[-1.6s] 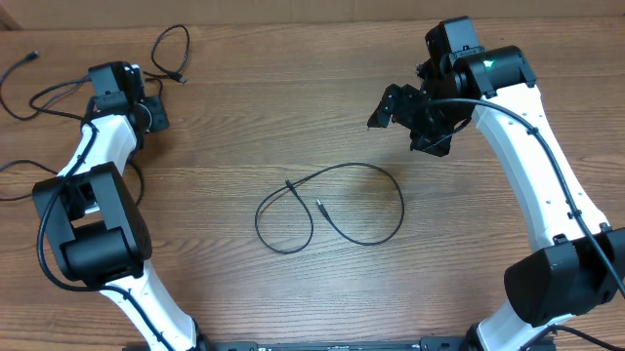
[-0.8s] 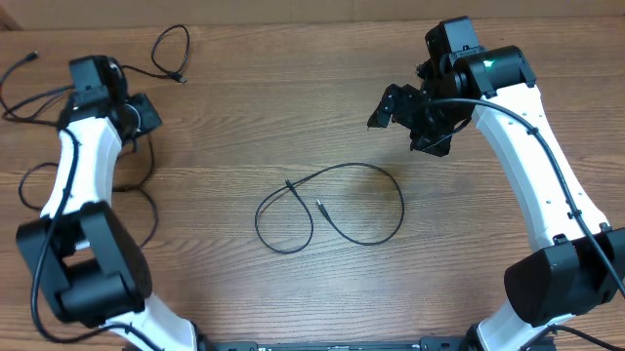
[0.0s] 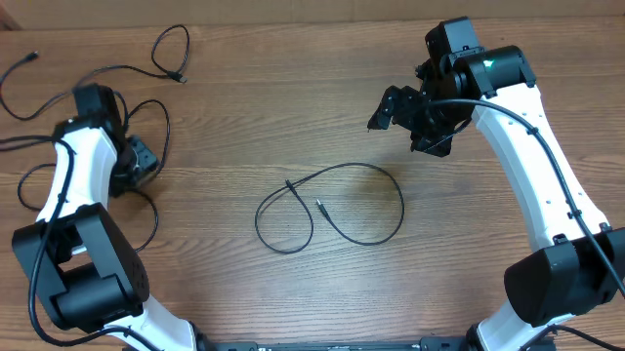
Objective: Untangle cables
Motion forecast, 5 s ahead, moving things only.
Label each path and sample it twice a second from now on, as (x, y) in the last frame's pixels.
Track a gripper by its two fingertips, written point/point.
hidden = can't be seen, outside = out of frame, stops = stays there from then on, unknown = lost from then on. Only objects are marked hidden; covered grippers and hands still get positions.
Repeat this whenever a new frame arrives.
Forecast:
long black cable: (109, 175) (109, 175) (109, 174) (109, 168) (109, 161) (113, 154) stops
robot's left gripper: (126, 187)/(149, 171) (145, 203)/(158, 192) (152, 201)/(157, 197) (154, 196)/(154, 196) (139, 144)/(139, 143) (123, 123)/(126, 118) (120, 146)/(143, 112) (195, 142)/(231, 122) (244, 176)/(290, 174) (249, 195)/(287, 196) (276, 204)/(277, 205)
robot's right gripper: (373, 127)/(412, 145) (372, 126)/(411, 144) (373, 127)/(412, 145) (372, 127)/(412, 145) (372, 127)/(412, 145) (372, 127)/(412, 145) (370, 126)/(414, 146) (373, 133)/(417, 154) (412, 149)/(460, 171) (419, 152)/(470, 171) (419, 151)/(469, 169)

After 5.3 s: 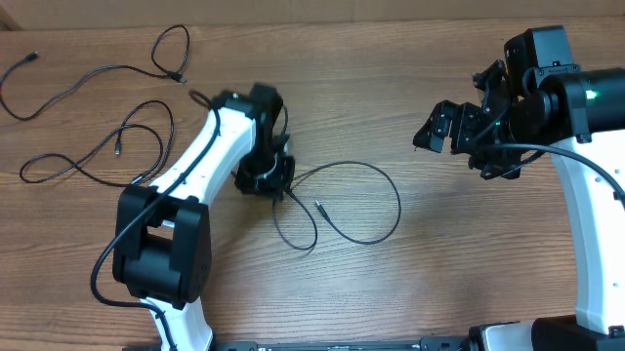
short black USB cable: (331, 205) (348, 172) (359, 155) (370, 138) (371, 139) (365, 144) (362, 149) (359, 153) (356, 157) (345, 161) (332, 166)
robot's left gripper: (284, 194)/(284, 194) (327, 128)/(328, 128) (347, 112)/(347, 112) (369, 86)/(369, 86) (369, 91)/(369, 91) (369, 89)/(369, 89) (339, 92)/(353, 84) (282, 115)/(328, 102) (336, 118)/(359, 132) (348, 120)/(361, 132) (349, 117)/(358, 125)
robot's right gripper: (418, 144)/(468, 161) (410, 130)/(457, 148) (397, 122)/(438, 115) (388, 114)/(430, 92) (403, 86)/(421, 78) (412, 88)/(412, 88) (398, 109)/(398, 109) (382, 109)/(382, 109) (376, 97)/(376, 97) (353, 100)/(353, 100) (344, 105)/(344, 105)

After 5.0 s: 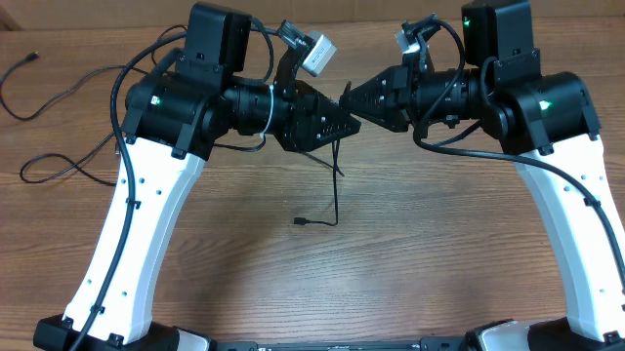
short black USB cable: (332, 166) (332, 159) (303, 168) (250, 189) (203, 208) (186, 206) (192, 191) stops
robot's left gripper: (349, 117)/(358, 125) (351, 118)/(351, 118) (313, 117)/(313, 117) (218, 154)/(218, 154) (126, 180)/(126, 179) (81, 195)/(81, 195) (113, 167)/(120, 159) (153, 147)/(174, 129) (175, 145)/(193, 124) (187, 131)/(201, 109) (190, 139)/(202, 121)
robot's right gripper: (344, 105)/(344, 105) (344, 104)/(345, 104) (368, 80)/(407, 109) (396, 82)/(437, 113) (402, 84)/(446, 113) (406, 84)/(451, 113) (406, 83)/(451, 112) (406, 83)/(451, 111) (405, 76)/(450, 105) stops

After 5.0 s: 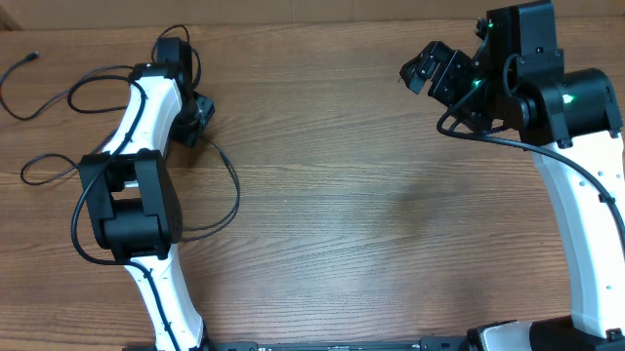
short black USB cable: (192, 189) (193, 190) (193, 188) (182, 192) (142, 211) (104, 225) (84, 233) (76, 236) stops
robot's left gripper: (190, 139)/(202, 121) (197, 137)/(198, 136) (184, 121)/(184, 121) (151, 161)/(151, 161) (65, 198)/(65, 198) outside outside outside outside outside outside
robot's right gripper: (405, 75)/(450, 103) (405, 75)/(450, 103) (403, 76)/(447, 104) (402, 80)/(446, 109) (402, 83)/(447, 111) (402, 84)/(447, 112) (403, 87)/(447, 116) stops

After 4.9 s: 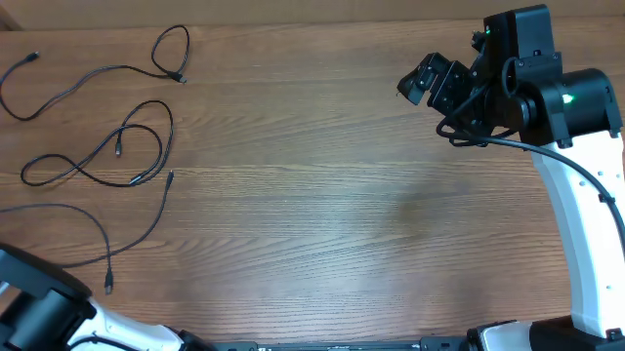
robot's left gripper: outside outside/(9, 237) (9, 256)/(10, 256) (11, 295)/(11, 295) outside (87, 118)/(94, 106) (202, 132)/(249, 117) (186, 201)/(245, 198) (151, 277)/(217, 290) (147, 286)/(214, 297) (147, 286)/(214, 297)
robot's right gripper: (403, 90)/(447, 118) (403, 90)/(448, 118) (403, 88)/(447, 117) (403, 90)/(448, 118) (404, 90)/(449, 118) (405, 99)/(451, 127) (409, 130)/(459, 153) (425, 162)/(482, 181) (467, 229)/(527, 237) (469, 243)/(530, 251) (470, 242)/(530, 251)

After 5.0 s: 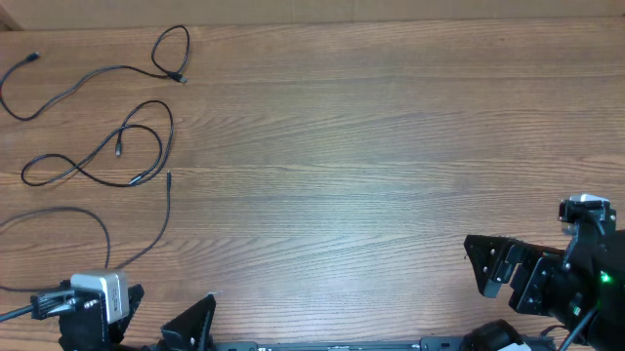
robot's left gripper: (147, 286)/(214, 297) (146, 286)/(213, 296) (146, 286)/(213, 296) (146, 286)/(213, 296) (146, 286)/(213, 296) (146, 286)/(213, 296) (146, 286)/(213, 296) (146, 286)/(213, 296) (145, 284)/(212, 294) (151, 220)/(216, 227) (173, 200)/(233, 214)
robot's right gripper: (470, 242)/(530, 251) (483, 194)/(545, 207) (464, 190)/(520, 191) (465, 188)/(519, 188) (466, 188)/(519, 188) (460, 194)/(510, 196) stops

